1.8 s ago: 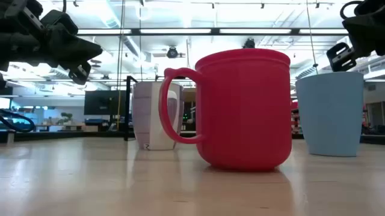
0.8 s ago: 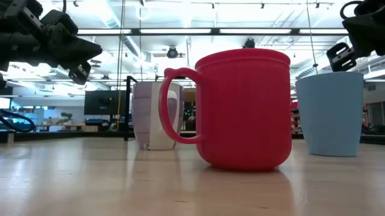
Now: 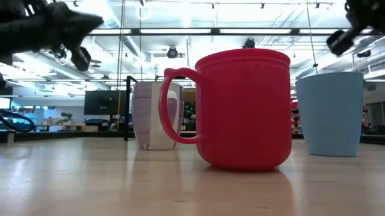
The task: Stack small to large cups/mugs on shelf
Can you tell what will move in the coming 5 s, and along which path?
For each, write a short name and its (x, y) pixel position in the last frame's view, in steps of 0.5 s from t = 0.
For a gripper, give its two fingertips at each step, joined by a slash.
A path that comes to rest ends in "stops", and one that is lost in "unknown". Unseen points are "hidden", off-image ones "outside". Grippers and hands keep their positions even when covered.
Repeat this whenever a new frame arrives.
purple and white mug: (158, 116) (158, 116) (158, 116) (158, 116) (158, 116) (158, 116) (158, 116) (158, 116) (158, 116) (167, 116) (182, 115)
robot's left gripper: (104, 22)/(103, 20) outside outside outside (111, 27)/(111, 25) (91, 28)/(91, 24) (85, 51)/(86, 48) (109, 80)/(112, 79) (117, 94)/(120, 93) (133, 108)/(137, 106) (150, 113)/(154, 110)
robot's right gripper: outside outside outside outside (332, 19)/(334, 24) (303, 20)/(303, 28) (263, 43)/(263, 50) (209, 51)/(211, 57) (197, 77)/(201, 82) (191, 73)/(194, 79) (205, 82)/(208, 87)

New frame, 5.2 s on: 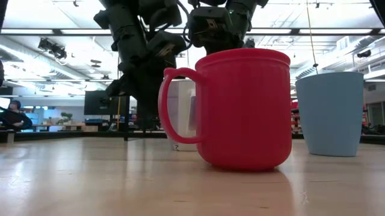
purple and white mug: (189, 115) (189, 115) (196, 115) (197, 115) (201, 113) (205, 106) (217, 85) (223, 59) (226, 56) hidden hidden
robot's left gripper: (155, 114)/(159, 111) (156, 114)/(161, 111) (147, 117)/(152, 114) (114, 108)/(118, 106) (116, 84)/(120, 81) (119, 84)/(122, 81) (119, 84)/(122, 82) (122, 84)/(124, 82) (128, 82)/(130, 80) (135, 80)/(137, 78) (138, 80)/(139, 78)
robot's right gripper: (208, 84)/(212, 88) (208, 84)/(212, 88) (210, 96)/(214, 100) (210, 96)/(214, 100) (211, 98)/(213, 100) (211, 98)/(211, 98) (221, 75)/(221, 76) (227, 49)/(228, 49) (237, 53)/(238, 53) (244, 62)/(244, 62) (243, 69)/(244, 69)

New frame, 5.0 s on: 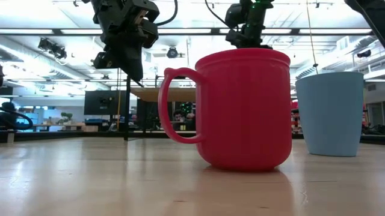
light blue cup: (330, 114) (330, 114) (330, 114) (330, 114) (330, 114) (330, 114) (330, 114) (330, 114) (330, 114) (319, 113) (300, 80)
robot's left gripper: (138, 80)/(139, 78) (138, 80)/(139, 79) (138, 80)/(139, 79) (143, 81)/(144, 80) (151, 81)/(152, 79) (151, 81)/(152, 79) (151, 81)/(152, 79) (150, 80)/(151, 79) (150, 80)/(152, 79) (137, 85)/(138, 83) (123, 71)/(124, 71)
robot's right gripper: (243, 69)/(244, 69) (243, 69)/(244, 69) (240, 64)/(244, 66) (257, 24)/(261, 27) outside (342, 49)/(345, 53) (327, 78)/(330, 81) (321, 87)/(323, 88) (321, 97)/(323, 97) (320, 97)/(321, 97) (304, 68)/(304, 68)

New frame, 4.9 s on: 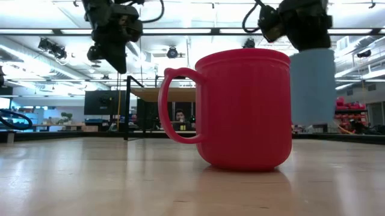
light blue cup: (307, 86) (270, 54) (235, 38) (221, 44) (216, 54) (210, 62) (203, 70) (202, 71) stops
robot's right gripper: (310, 76)/(310, 76) (270, 42)/(270, 42) (241, 34)/(242, 34) (226, 39)/(226, 39) (221, 48)/(221, 48) (211, 58)/(211, 58) (209, 64)/(209, 64) stops

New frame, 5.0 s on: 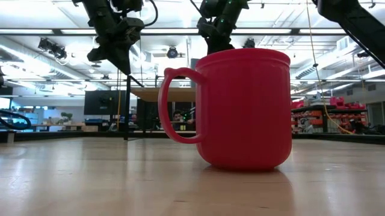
robot's right gripper: (207, 63)/(208, 64) (204, 62)/(206, 63) (205, 63)/(206, 64) (206, 63)/(207, 64) (209, 63)/(211, 64) (207, 49)/(209, 50) (215, 55)/(215, 55) (211, 63)/(211, 63) (212, 65)/(212, 65) (209, 69)/(209, 69) (222, 39)/(222, 39)

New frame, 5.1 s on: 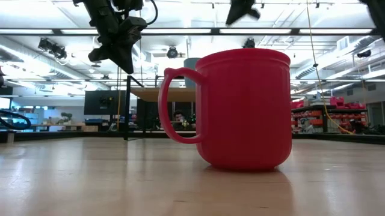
large red mug: (235, 110) (235, 110) (235, 110) (235, 110) (235, 110) (235, 110) (231, 110) (188, 111) (153, 113) (143, 113) (143, 113)
robot's left gripper: (130, 73)/(131, 73) (138, 65)/(139, 64) (143, 56)/(144, 55) (151, 31)/(152, 28) (145, 45)/(146, 42) (134, 37)/(135, 34) (116, 52)/(117, 48) (110, 68)/(110, 65) (101, 70)/(101, 67) (92, 75)/(91, 71) (97, 74)/(97, 69)
robot's right gripper: (226, 27)/(226, 27) outside outside (318, 38)/(319, 39) (344, 44)/(344, 45) (370, 100)/(370, 101) (304, 104)/(304, 105) (259, 118)/(259, 118) (201, 119)/(201, 119) (214, 116)/(214, 116) (200, 101)/(200, 101)

